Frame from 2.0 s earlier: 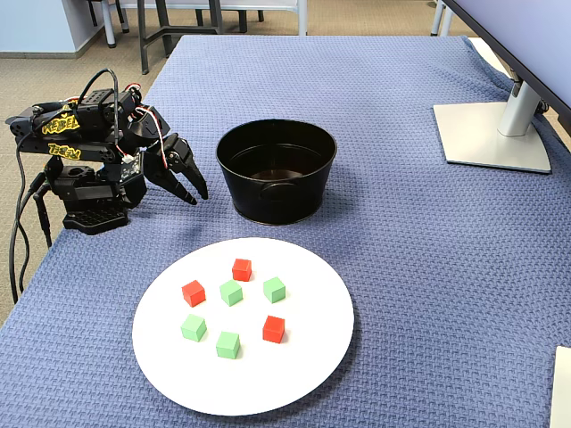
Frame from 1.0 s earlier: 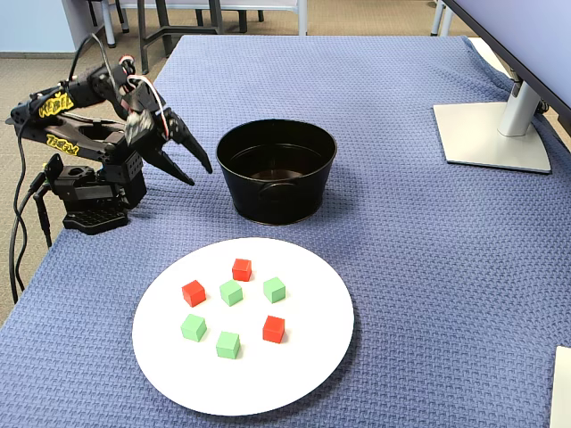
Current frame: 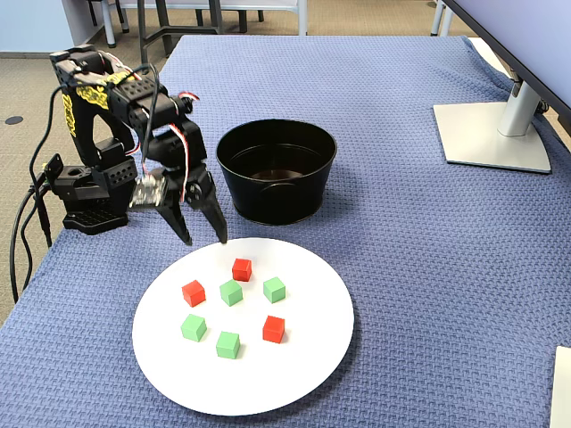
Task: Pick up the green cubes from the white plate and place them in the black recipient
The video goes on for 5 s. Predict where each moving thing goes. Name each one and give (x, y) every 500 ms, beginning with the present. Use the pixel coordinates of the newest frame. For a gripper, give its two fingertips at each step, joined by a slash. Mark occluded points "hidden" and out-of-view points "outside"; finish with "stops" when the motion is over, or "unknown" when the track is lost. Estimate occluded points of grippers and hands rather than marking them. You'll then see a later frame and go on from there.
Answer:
green cube: (231, 292) (231, 292) (231, 292) (231, 292) (231, 292) (231, 292) (231, 292) (231, 292) (232, 292) (238, 262) (245, 231)
gripper: (195, 249)/(214, 248) (199, 266)/(217, 272) (198, 269)/(213, 275) (220, 290)/(243, 279) (227, 299)/(248, 286) (221, 309)/(242, 297) (222, 313)/(241, 302) (229, 312)/(245, 302) (232, 309)/(245, 301) (233, 307)/(236, 305) (235, 289)/(238, 288)

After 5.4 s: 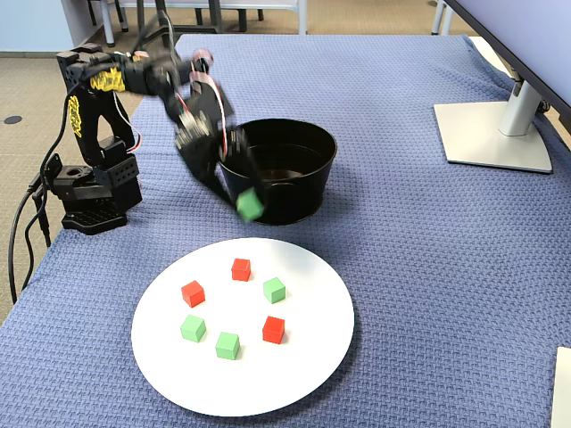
green cube: (250, 206) (284, 133) (298, 166) (291, 182) stops
green cube: (274, 290) (274, 290) (274, 290) (274, 290) (274, 290) (274, 290) (274, 290) (274, 290) (274, 290) (269, 292) (264, 260)
gripper: (251, 215)/(254, 213) (285, 121)/(288, 119) (288, 121)/(305, 107) (270, 208)/(291, 195) (266, 268)/(290, 257) (268, 285)/(291, 274) (267, 292)/(289, 279) (268, 302)/(289, 290) (271, 306)/(287, 296) (268, 306)/(277, 301) (271, 290)/(274, 289)

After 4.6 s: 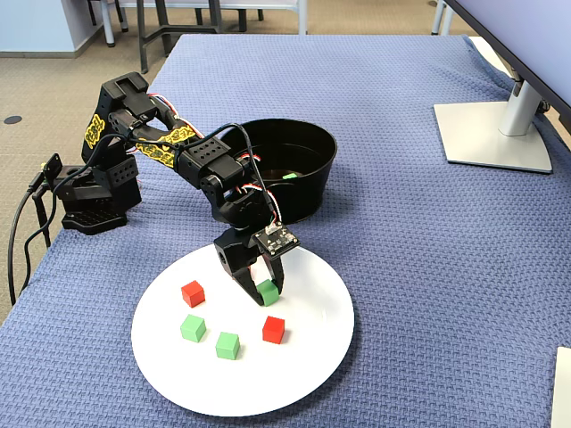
green cube: (268, 292) (263, 252) (268, 163) (275, 146) hidden hidden hidden hidden hidden hidden hidden
gripper: (268, 306)/(272, 304) (265, 270)/(269, 269) (273, 168)/(276, 167) (276, 151)/(282, 147) (268, 155)/(281, 145) (231, 250)/(231, 250) (209, 302)/(216, 299) (185, 334)/(203, 323) (188, 337)/(211, 321) (201, 325)/(222, 309) (200, 321)/(221, 305)

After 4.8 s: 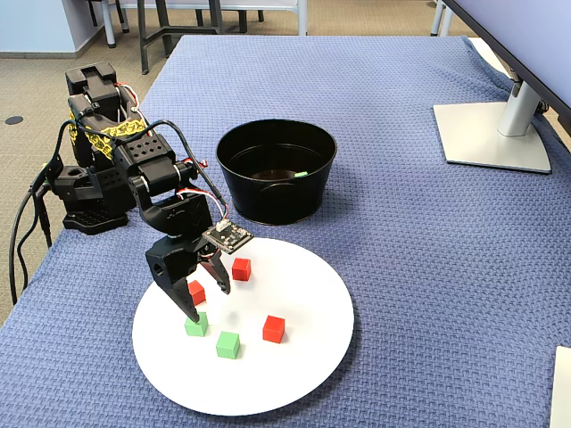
green cube: (196, 324) (196, 324) (196, 324) (196, 324) (196, 324) (194, 329) (209, 295) (235, 231) (261, 168) (275, 170) (280, 181)
gripper: (202, 325)/(223, 309) (199, 316)/(220, 300) (190, 324)/(212, 308) (190, 338)/(212, 321) (190, 344)/(212, 327) (188, 345)/(198, 337) (191, 348)/(194, 346) (215, 300)/(219, 299) (261, 177)/(264, 175) (277, 147)/(279, 146) (270, 132)/(290, 118)

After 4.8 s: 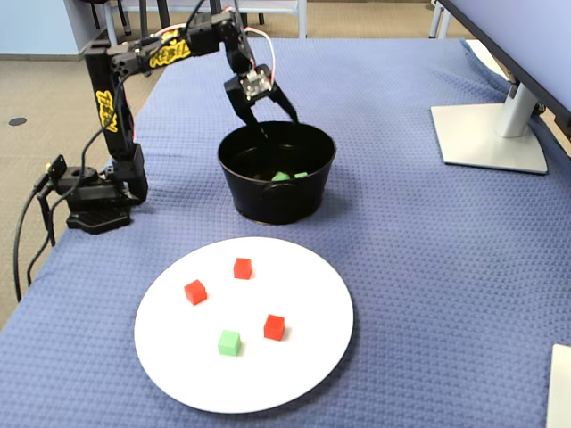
green cube: (227, 345) (227, 345) (227, 345) (227, 345) (227, 345) (227, 345) (226, 347) (218, 355) (218, 358) (224, 344) (251, 246)
gripper: (272, 138)/(291, 130) (271, 201)/(296, 179) (242, 305)/(272, 287) (211, 320)/(239, 302) (216, 346)/(243, 327) (214, 365)/(241, 346) (216, 373)/(238, 357) (216, 372)/(222, 368) (216, 374)/(221, 370) (216, 373)/(220, 371) (249, 271)/(252, 269)

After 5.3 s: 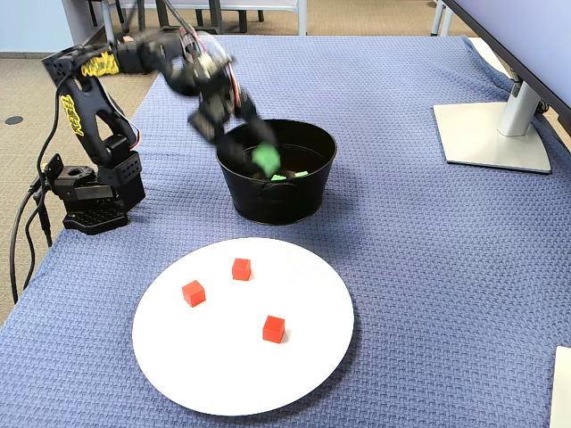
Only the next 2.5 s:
gripper: (268, 175)/(271, 173) (276, 132)/(278, 131) (259, 150)/(269, 142) (203, 185)/(203, 185) (199, 204)/(199, 204) unknown

